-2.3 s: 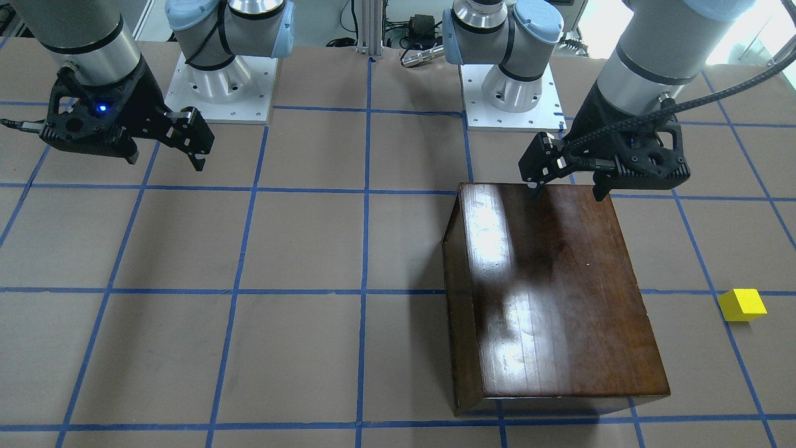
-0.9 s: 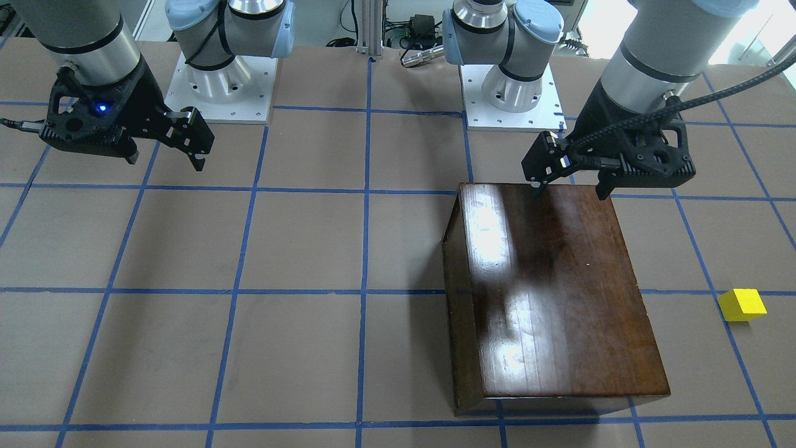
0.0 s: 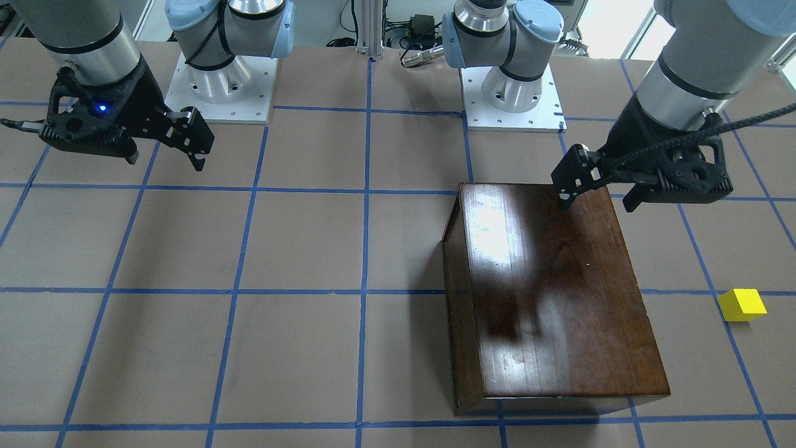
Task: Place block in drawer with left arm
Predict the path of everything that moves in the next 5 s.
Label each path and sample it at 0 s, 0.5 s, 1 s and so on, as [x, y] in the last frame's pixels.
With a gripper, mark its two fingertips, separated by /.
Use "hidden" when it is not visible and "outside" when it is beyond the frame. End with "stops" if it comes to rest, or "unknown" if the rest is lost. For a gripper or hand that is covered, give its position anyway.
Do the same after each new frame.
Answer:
robot's left gripper: [619, 207]/[558, 207] [678, 236]/[622, 237] [722, 260]/[669, 262] [723, 280]/[676, 277] [704, 293]/[665, 287] [683, 298]/[647, 288] [665, 304]/[633, 293] [658, 307]/[627, 297] [653, 309]/[623, 300] [650, 310]/[623, 302] [656, 310]/[629, 303]

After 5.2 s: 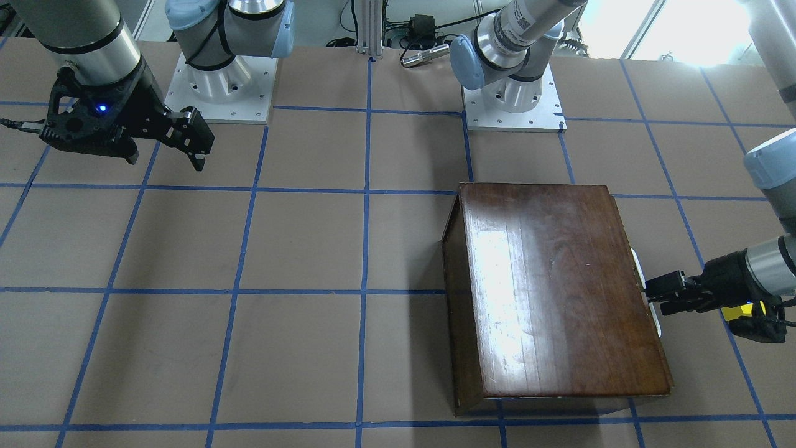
wooden drawer: [566, 296] [574, 296] [582, 296] [591, 296] [601, 296] [610, 296] [617, 296] [622, 296] stops
robot's left gripper: [658, 310]/[630, 302] [665, 310]/[636, 303] [675, 309]/[647, 302] [686, 308]/[656, 301] [700, 304]/[669, 299] [707, 302]/[675, 296] [718, 299]/[685, 294] [723, 298]/[689, 294] [729, 298]/[694, 294] [733, 297]/[697, 293] [738, 294]/[702, 291]

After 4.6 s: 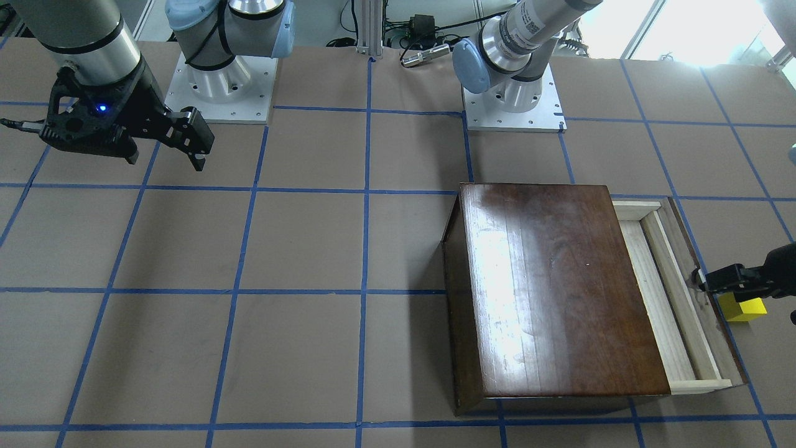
yellow block: [743, 305] [743, 305] [743, 305] [743, 305] [743, 305] [743, 305] [743, 305] [750, 296] [761, 282] [769, 270] [739, 273]
robot's left gripper: [733, 297]/[698, 293] [741, 293]/[704, 290] [765, 296]/[727, 293] [782, 293]/[741, 290] [785, 299]/[742, 295] [766, 304]/[726, 300] [759, 304]/[722, 300] [752, 305]/[729, 302] [771, 297]/[746, 295] [783, 270]/[757, 268] [767, 260]/[739, 260]

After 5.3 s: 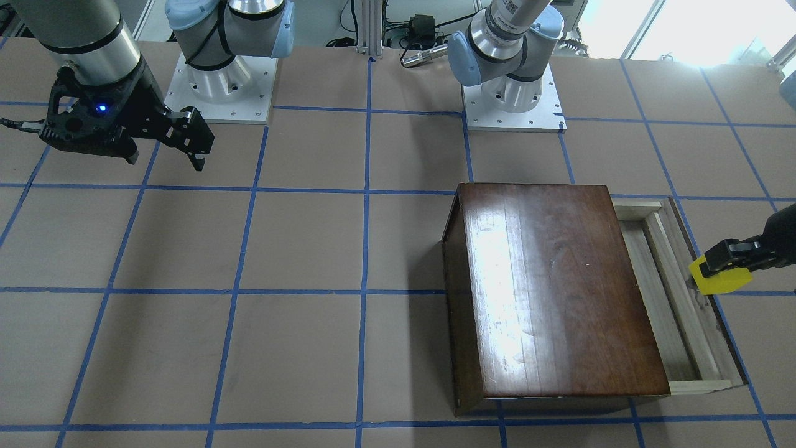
yellow block: [720, 275] [694, 281] [668, 287] [657, 289] [652, 289] stops
robot's left gripper: [739, 268]/[710, 270] [700, 280]/[672, 282] [669, 285]/[643, 286] [660, 287]/[634, 287] [662, 288]/[631, 288] [687, 269]/[640, 271] [707, 221]/[657, 222] [722, 172]/[666, 175] [685, 165]/[629, 170] [632, 178]/[573, 182] [615, 185]/[554, 190]

